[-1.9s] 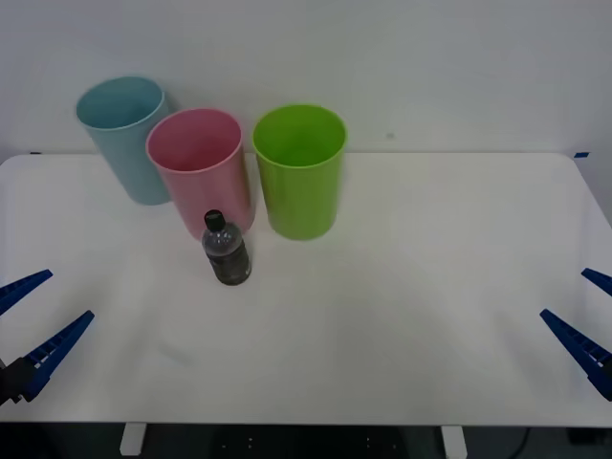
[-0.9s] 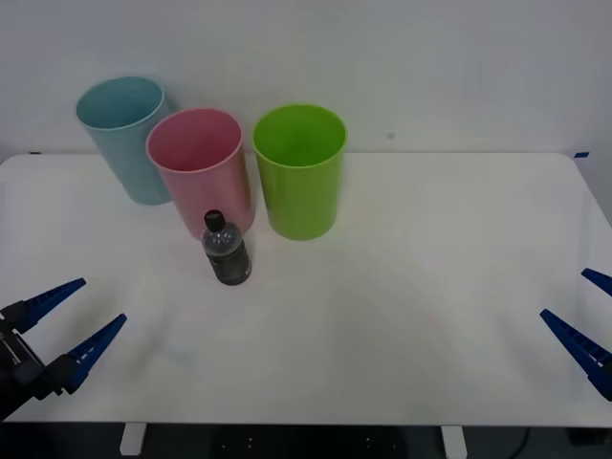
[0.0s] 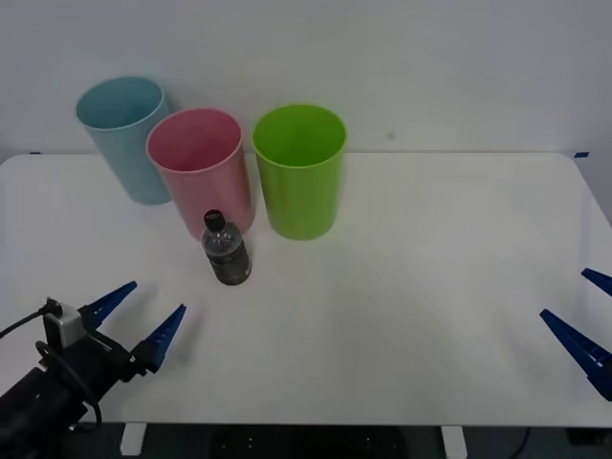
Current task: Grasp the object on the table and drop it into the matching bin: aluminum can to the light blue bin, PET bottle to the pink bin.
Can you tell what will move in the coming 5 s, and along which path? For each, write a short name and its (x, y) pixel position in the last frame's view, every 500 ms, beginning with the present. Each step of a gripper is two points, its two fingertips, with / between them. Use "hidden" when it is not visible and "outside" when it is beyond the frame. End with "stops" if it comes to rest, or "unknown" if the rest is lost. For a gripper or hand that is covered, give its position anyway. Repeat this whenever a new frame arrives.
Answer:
PET bottle with black cap and dark label: (226, 251) (226, 251) (226, 251) (226, 251) (226, 251) (227, 250) (229, 250) (232, 250) (210, 249) (158, 242) (113, 223)
robot's left gripper: (178, 305)/(133, 285) (205, 288)/(159, 270) (226, 278)/(179, 262) (244, 267)/(197, 253) (246, 260)/(200, 247) (249, 259)/(203, 245) (248, 255)/(211, 244) (236, 251)/(229, 249) (219, 249)/(212, 247) (169, 249)/(162, 247) (125, 226)/(118, 224)

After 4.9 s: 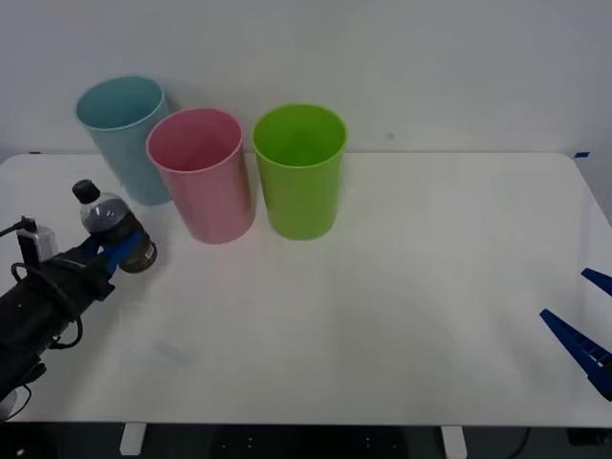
PET bottle with black cap and dark label: (117, 229) (87, 188) (46, 129) (72, 90) (120, 69) (149, 64) (179, 136) (196, 169) (208, 181) (213, 186) (214, 186)
robot's left gripper: (128, 230)/(121, 228) (101, 191)/(95, 190) (57, 131)/(52, 129) (77, 87)/(72, 85) (133, 72)/(127, 71) (164, 69)/(158, 67) (174, 72)/(148, 66) (171, 83)/(133, 77) (132, 120)/(97, 110) (91, 181)/(59, 164) (71, 236)/(33, 208)

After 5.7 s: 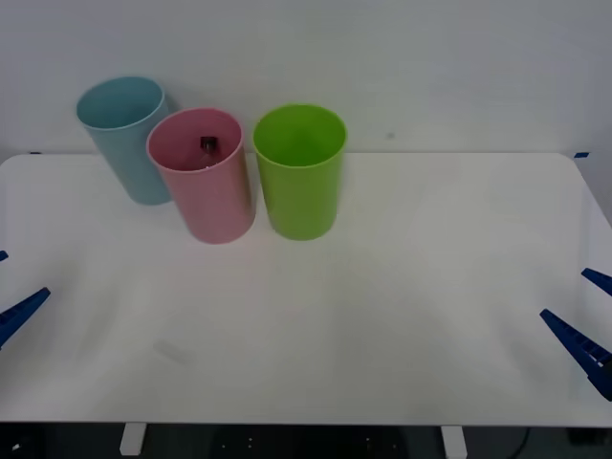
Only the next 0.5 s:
robot's left gripper: (42, 289)/(2, 256) (41, 311)/(4, 276)

